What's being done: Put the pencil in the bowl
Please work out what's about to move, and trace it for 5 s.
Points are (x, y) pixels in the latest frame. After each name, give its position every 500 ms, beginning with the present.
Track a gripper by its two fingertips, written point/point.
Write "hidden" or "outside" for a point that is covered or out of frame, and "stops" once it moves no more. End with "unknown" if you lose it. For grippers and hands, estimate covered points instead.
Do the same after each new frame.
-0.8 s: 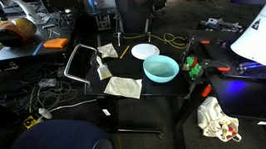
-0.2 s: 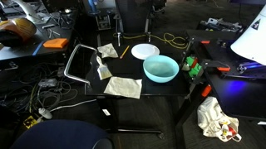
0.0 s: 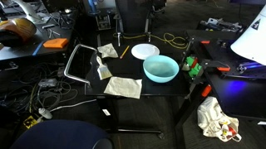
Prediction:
gripper: outside outside outside outside outside outside (116, 8)/(129, 14) (117, 24)/(130, 27) (117, 33)/(130, 36) (121, 39)/(133, 41) (121, 43)/(133, 46)

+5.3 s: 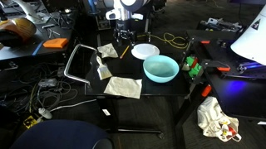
yellow pencil: (125, 52) (125, 52) (125, 52) (124, 51) (123, 48) (122, 37) (130, 35) (141, 40) (149, 46) (157, 52) (164, 58)
gripper: (121, 46)/(132, 49) (119, 49)/(129, 52) (120, 53)/(129, 56) (120, 53)/(124, 54) (120, 50)/(121, 50) (119, 36)/(119, 37) (127, 36)/(128, 37) (140, 42)/(141, 42) (148, 48)/(150, 48) (157, 53)/(159, 53) (162, 55)/(164, 55)

